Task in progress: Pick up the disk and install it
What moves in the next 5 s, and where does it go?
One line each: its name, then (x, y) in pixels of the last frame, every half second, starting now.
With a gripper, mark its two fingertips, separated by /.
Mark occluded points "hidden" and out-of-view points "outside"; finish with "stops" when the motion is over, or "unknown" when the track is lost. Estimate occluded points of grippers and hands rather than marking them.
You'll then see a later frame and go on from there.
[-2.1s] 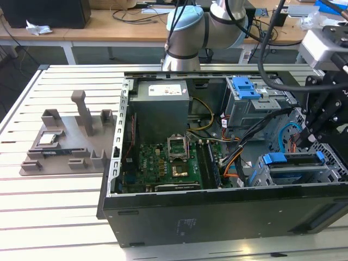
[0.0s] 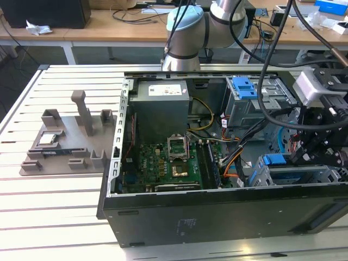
black robot gripper: (289, 157)/(292, 162) (294, 149)/(298, 155) (300, 142)/(303, 148) (306, 135)/(309, 141) (313, 125)/(316, 131) (318, 118)/(321, 124) (318, 117)/(322, 123) (320, 117)/(323, 122) (322, 117)/(325, 122) (324, 116)/(327, 122) (323, 119)/(327, 125)

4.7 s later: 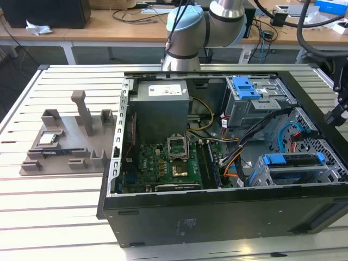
black robot gripper: (325, 117)/(328, 123) (322, 121)/(326, 126) (319, 122)/(324, 130) (315, 123)/(321, 133) (309, 123)/(316, 135) (305, 126)/(311, 138) (302, 128)/(309, 140) (302, 129)/(308, 141) (302, 132)/(308, 142) (303, 135)/(307, 143) (302, 139)/(306, 146)

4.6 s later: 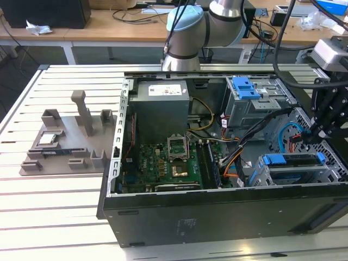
multicolored power cable with black connector: (297, 141) (297, 143) (297, 145) (297, 148) stops
black robot gripper: (303, 135)/(307, 143) (302, 140)/(306, 147) (302, 145)/(305, 151) (301, 149)/(304, 155) (301, 149)/(304, 155) (301, 149)/(304, 154) (300, 150)/(303, 155) (300, 149)/(304, 154) (303, 145)/(307, 150) (306, 141)/(310, 146) (310, 135)/(313, 141)

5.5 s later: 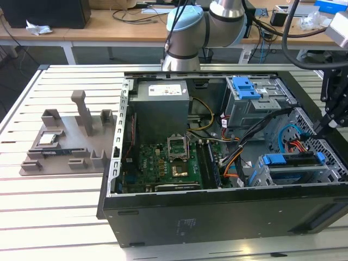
black robot gripper: (314, 128)/(318, 134) (313, 127)/(319, 135) (311, 123)/(321, 139) (305, 128)/(313, 143) (300, 132)/(308, 146) (300, 135)/(306, 146) (301, 139)/(303, 144) (299, 142)/(301, 147) (297, 144)/(300, 150) (296, 146)/(298, 151) (294, 148)/(297, 153)

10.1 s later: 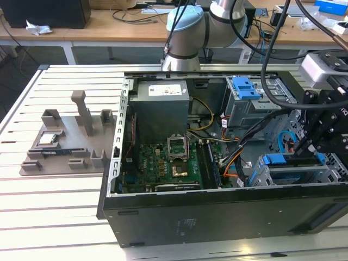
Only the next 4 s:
black robot gripper: (294, 151)/(297, 156) (293, 152)/(296, 157) (292, 152)/(295, 158) (292, 153)/(295, 159) (291, 152)/(296, 159) (296, 144)/(300, 151) (302, 135)/(307, 143) (307, 128)/(312, 136) (310, 124)/(315, 132)

